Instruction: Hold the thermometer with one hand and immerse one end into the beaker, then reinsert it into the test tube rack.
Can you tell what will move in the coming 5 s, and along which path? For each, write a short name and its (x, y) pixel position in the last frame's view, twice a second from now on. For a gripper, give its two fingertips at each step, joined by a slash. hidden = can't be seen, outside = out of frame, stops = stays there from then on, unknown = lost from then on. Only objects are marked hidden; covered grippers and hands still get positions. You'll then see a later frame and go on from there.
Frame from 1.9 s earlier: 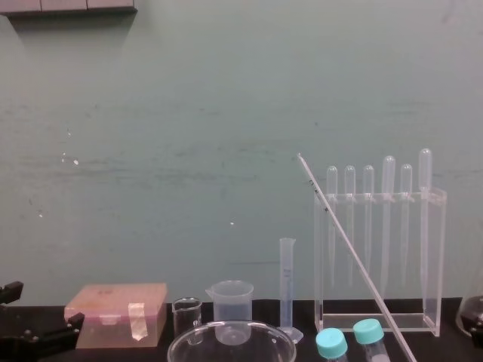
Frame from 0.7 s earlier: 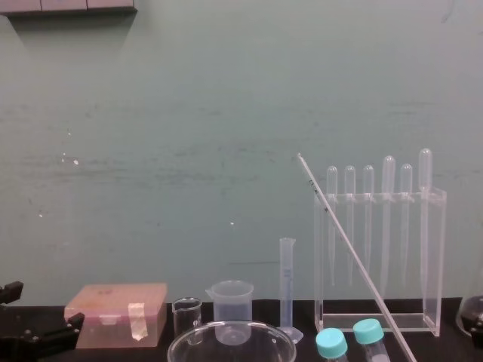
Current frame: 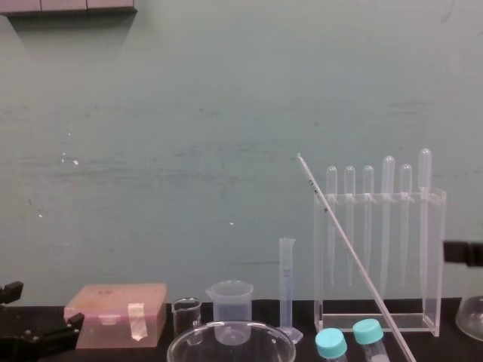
glass thermometer with red bulb: (377, 296) (377, 296) (377, 296) (377, 296) (377, 296) (376, 296) (385, 255) (406, 154) (345, 91) (249, 73) (238, 134)
right black gripper: (447, 252)/(481, 249) (356, 238)/(393, 226) (297, 224)/(336, 205) (298, 228)/(338, 207) (300, 225)/(333, 208) (313, 220)/(331, 211) (338, 172)/(347, 167) (383, 58)/(391, 55) outside outside outside

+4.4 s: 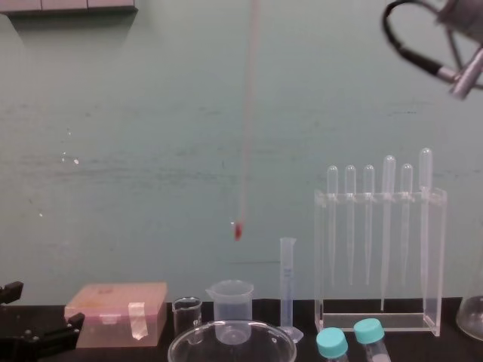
glass thermometer with red bulb: (251, 60) (241, 122) (230, 184) (220, 245) (220, 248) (220, 249) stops

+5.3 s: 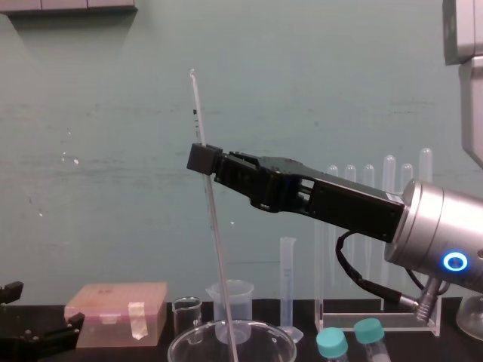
glass thermometer with red bulb: (220, 251) (219, 250) (219, 250) (220, 252) (218, 254) (218, 256) (219, 255) (239, 193) (272, 90) (338, 50) (406, 135)
right black gripper: (192, 158)/(200, 154) (191, 158)/(200, 153) (191, 158)/(199, 154) (192, 160)/(200, 156) (190, 162)/(198, 158) (189, 163)/(198, 158) (190, 163)/(198, 158) outside outside outside (398, 71)/(407, 69)

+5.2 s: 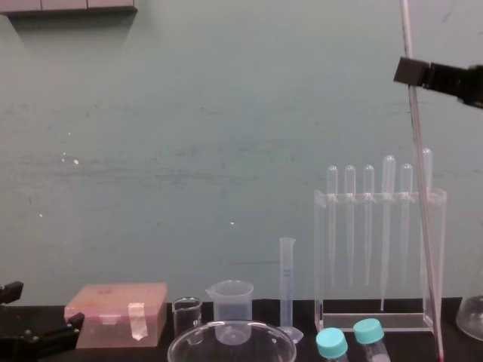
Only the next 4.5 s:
glass thermometer with red bulb: (421, 178) (411, 215) (411, 255) (411, 268) (413, 278) (414, 280) (395, 289) (383, 296) stops
right black gripper: (398, 71)/(407, 69) (385, 115)/(393, 113) (385, 158)/(393, 155) (383, 172)/(392, 169) (381, 185)/(390, 182) (377, 188)/(392, 184) (369, 188)/(390, 181) outside outside outside

